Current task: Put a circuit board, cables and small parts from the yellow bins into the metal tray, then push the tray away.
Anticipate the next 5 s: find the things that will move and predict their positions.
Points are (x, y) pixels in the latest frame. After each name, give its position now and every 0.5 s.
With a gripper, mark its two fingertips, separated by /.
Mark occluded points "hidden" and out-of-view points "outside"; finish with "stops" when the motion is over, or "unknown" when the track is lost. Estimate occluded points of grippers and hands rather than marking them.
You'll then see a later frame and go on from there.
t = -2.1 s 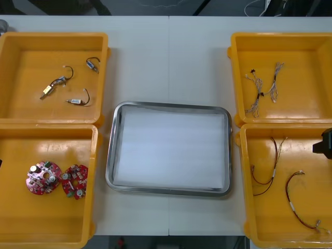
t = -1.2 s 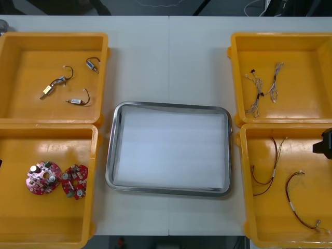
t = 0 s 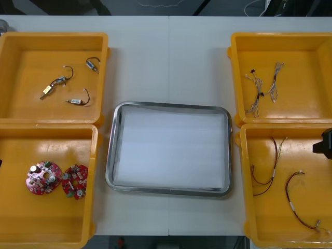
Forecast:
round red circuit board: (44, 178) (44, 178) (44, 178) (44, 178) (44, 178) (44, 178) (44, 178) (44, 178) (44, 178) (45, 177) (44, 171)
robot's left gripper: outside outside outside (3, 168)/outside (11, 168)/outside (16, 163)/outside (29, 166)/(12, 165) (38, 173)/(22, 170) (42, 172)/(26, 169) (39, 171)/(34, 170) (29, 171)/(23, 169)
robot's right gripper: (314, 150)/outside (314, 150)/outside (314, 150)/outside (314, 150)/outside (314, 152)/outside (319, 180)/outside (313, 186)/outside (297, 197)/(315, 200) (289, 199)/(305, 201) (286, 205)/(303, 207) (285, 207)/(302, 208)

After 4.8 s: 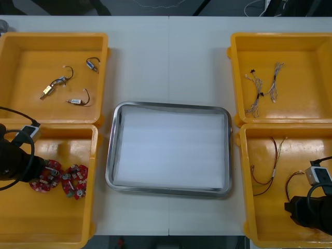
round red circuit board: (46, 176) (41, 164) (58, 154) (108, 151) (130, 158) (135, 162) stops
red, black and yellow cable: (300, 206) (300, 206) (300, 206) (307, 206) (323, 194) (330, 148) (327, 131) (319, 137) (287, 132) (248, 133) (226, 141)
robot's left gripper: (37, 172)/(32, 170) (21, 165)/(15, 163) (50, 144)/(45, 140) (102, 143)/(97, 140) (124, 151)/(119, 148) (129, 155)/(124, 152) (137, 156)/(122, 147) (126, 145)/(110, 137) (100, 113)/(83, 108) (65, 99)/(49, 92) (44, 92)/(31, 83)
robot's right gripper: (286, 207)/(303, 207) (283, 207)/(300, 207) (287, 208)/(296, 208) (299, 213)/(299, 213) (320, 197)/(320, 197) outside outside (325, 147)/(325, 147) (290, 136)/(290, 136) (248, 133)/(248, 132) (217, 138)/(217, 138)

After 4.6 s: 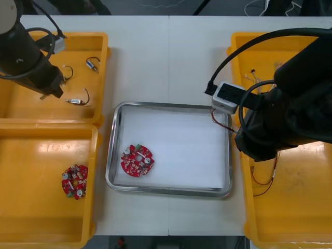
red, black and yellow cable: (240, 134) (223, 142) (206, 151) (195, 158) (194, 160) stops
robot's left gripper: (60, 96)/(44, 90) (45, 91)/(32, 82) (45, 88)/(33, 80) (53, 91)/(40, 83) (56, 97)/(44, 90) (54, 95)/(51, 93) (53, 96)/(49, 94) (44, 90)/(41, 87) (69, 85)/(65, 82) (110, 92)/(105, 90) (128, 116)/(124, 115)
robot's right gripper: (240, 135)/(240, 135) (215, 140)/(215, 140) (201, 148)/(201, 148) (191, 157)/(191, 157) (195, 167)/(195, 167) (195, 170)/(197, 154) (209, 141)/(215, 124) (227, 98)/(238, 81) (281, 65)/(299, 54) (309, 67)/(329, 64) (307, 64)/(327, 65)

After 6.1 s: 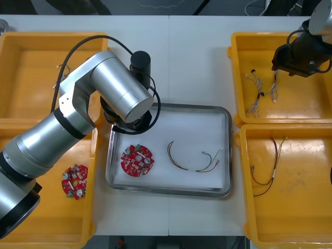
white cable bundle: (274, 84) (274, 84) (274, 84) (277, 79) (284, 57) (261, 54) (220, 81) (196, 108) (189, 122) (191, 128) (192, 134)
small solenoid with blue label: (61, 79) (61, 79) (61, 79) (61, 79) (61, 79) (61, 79) (61, 79) (61, 80) (57, 79) (49, 77) (42, 74)
robot's left gripper: (140, 127)/(125, 122) (143, 123)/(126, 118) (122, 99)/(104, 98) (92, 90)/(76, 84) (73, 82)/(59, 74) (71, 80)/(58, 73) (69, 84)/(56, 77) (66, 83)/(60, 80) (66, 85)/(61, 83) (58, 78)/(54, 75) (48, 80)/(43, 76)
robot's right gripper: (273, 70)/(288, 75) (267, 83)/(282, 88) (272, 85)/(274, 86) (277, 82)/(277, 82) (290, 60)/(290, 60) (266, 50)/(267, 50) (223, 83)/(223, 83) (197, 107)/(197, 107) (192, 130)/(192, 129) (195, 134)/(195, 129) (203, 140)/(204, 123)

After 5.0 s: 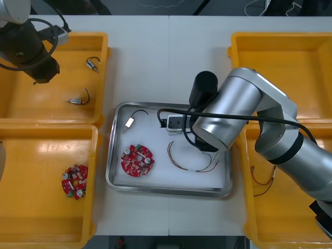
small solenoid with blue label: (42, 74) (68, 77) (94, 81) (120, 84) (138, 112) hidden hidden hidden (150, 126) stops
robot's left gripper: (48, 80)/(43, 76) (53, 72)/(48, 69) (77, 69)/(71, 66) (122, 85)/(116, 84) (147, 114)/(141, 112) (150, 126)/(144, 125) (152, 127)/(147, 126) (155, 130)/(139, 126) (146, 106)/(128, 104) (100, 74)/(81, 75) (52, 86)/(33, 85)
robot's right gripper: (203, 140)/(204, 123) (213, 109)/(221, 91) (242, 83)/(259, 73) (309, 88)/(330, 86) outside (326, 142)/outside (325, 146)/outside (323, 146)/outside (301, 142)/(321, 139) (256, 131)/(272, 121) (229, 160)/(239, 141)

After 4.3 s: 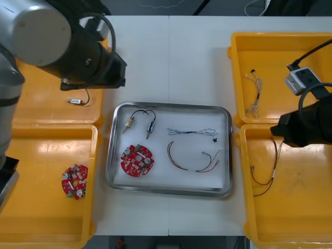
round red circuit board: (137, 161) (137, 161) (137, 161) (137, 161) (137, 161) (137, 161) (137, 161) (137, 160) (134, 150) (132, 141) (132, 127)
red, black and yellow cable: (193, 161) (193, 161) (193, 161) hidden hidden (193, 161) (193, 161) (192, 159) (190, 148) (187, 137) (186, 121)
small metal solenoid with black wire: (131, 120) (131, 120) (131, 120) (131, 120) (131, 120) (131, 120) (131, 120) (130, 119) (126, 112) (123, 105) (123, 92)
white cable bundle: (193, 133) (193, 133) (193, 133) (193, 133) (193, 133) (193, 133) (193, 133) (192, 131) (188, 120) (184, 110) (183, 97)
small solenoid with blue label: (150, 126) (150, 126) (150, 126) (150, 126) (150, 126) (150, 126) (150, 126) (149, 124) (146, 116) (142, 108) (142, 94)
metal tray with white liner: (169, 149) (169, 149) (169, 149) (169, 149) (169, 149) (169, 149) (169, 149) (168, 148) (166, 138) (163, 129) (163, 114)
robot's left gripper: (122, 84)/(103, 85) (69, 79)/(50, 77) (30, 98)/(10, 97) (13, 124)/outside (12, 142)/outside (14, 144)/outside stops
robot's right gripper: (272, 131)/(290, 125) (243, 151)/(256, 135) (206, 166)/(213, 145) (187, 181)/(188, 161) (174, 194)/(174, 174) (170, 199)/(170, 180) (167, 200)/(167, 182) (167, 194)/(167, 188) (166, 188)/(166, 182) (164, 169)/(164, 164) (164, 151)/(164, 147)

